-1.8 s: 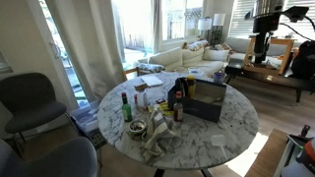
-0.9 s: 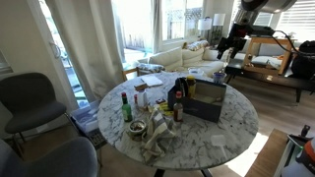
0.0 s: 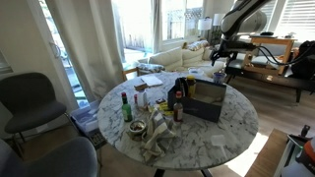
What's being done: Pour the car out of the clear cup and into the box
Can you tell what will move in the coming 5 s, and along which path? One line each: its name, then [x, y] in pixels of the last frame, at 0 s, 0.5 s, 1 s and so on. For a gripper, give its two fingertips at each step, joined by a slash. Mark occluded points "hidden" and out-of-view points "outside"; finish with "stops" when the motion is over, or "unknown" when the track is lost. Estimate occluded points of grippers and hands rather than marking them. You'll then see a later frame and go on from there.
gripper: [226, 66]/[213, 66] [226, 65]/[213, 65] [227, 57]/[214, 55] [216, 51]/[205, 46] [211, 58]/[200, 53] [212, 59]/[201, 54] [214, 68]/[203, 63] [217, 68]/[205, 64] [217, 70]/[206, 66] [213, 73]/[203, 69] [208, 77]/[199, 73]

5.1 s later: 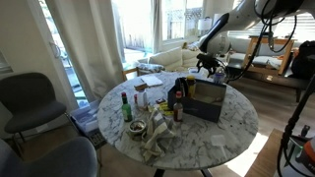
clear plastic cup: [195, 78] [195, 78] [195, 73] [195, 67] [210, 61] [226, 54] [239, 50] [233, 53] [226, 56] stops
small toy car: hidden hidden hidden [195, 73] [211, 68] [229, 62] [242, 59] [236, 61] [229, 64] stops
gripper: [208, 77]/[199, 73] [204, 76]/[201, 74] [202, 75]/[202, 75] [203, 64]/[202, 64] [231, 52]/[230, 52] [239, 42]/[238, 42] [247, 40]/[246, 41] [245, 40]/[244, 41] [229, 47]/[229, 47] [228, 46]/[227, 46] [228, 44]/[228, 45]

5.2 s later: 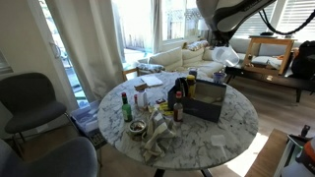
clear plastic cup: [226, 56] [232, 53] [239, 55] [231, 66] [230, 68] [226, 66] [225, 65] [224, 65] [221, 67] [221, 63] [224, 62]
small toy car: [229, 62] [235, 59] [241, 58] [233, 68] [233, 69] hidden hidden hidden [219, 100] stops
gripper: [228, 45]/[227, 45] [232, 41]/[232, 42] [236, 42]/[236, 43] [227, 55]/[227, 56] [226, 57]/[226, 58] [224, 56]/[225, 56] [218, 61]/[218, 61] [214, 61]/[215, 61] [216, 60]/[216, 61] [221, 52]/[221, 52] [224, 52]/[224, 52]

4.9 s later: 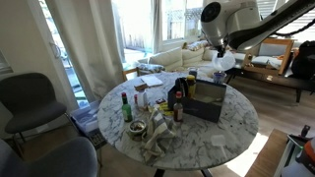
clear plastic cup: [223, 60] [227, 65] [229, 65] [227, 66] [226, 67] [226, 70] [222, 71] [215, 72] [209, 73] [207, 72] [204, 72]
gripper: [224, 51]/[224, 52] [227, 55]/[227, 56] [231, 55]/[231, 55] [232, 55]/[231, 55] [229, 57]/[228, 58] [230, 60]/[229, 61] [226, 64]/[225, 64] [219, 63]/[219, 63] [216, 66]/[215, 66] [214, 67]/[214, 67] [208, 66]/[208, 66]

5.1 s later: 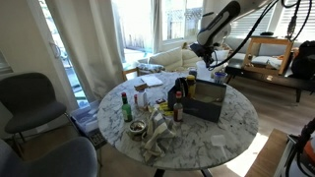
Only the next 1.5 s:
clear plastic cup: [204, 72] [204, 77] [204, 80] [204, 80]
gripper: [208, 67]/[208, 67] [208, 73]/[207, 73] [207, 76]/[207, 75] [208, 76]/[206, 73]

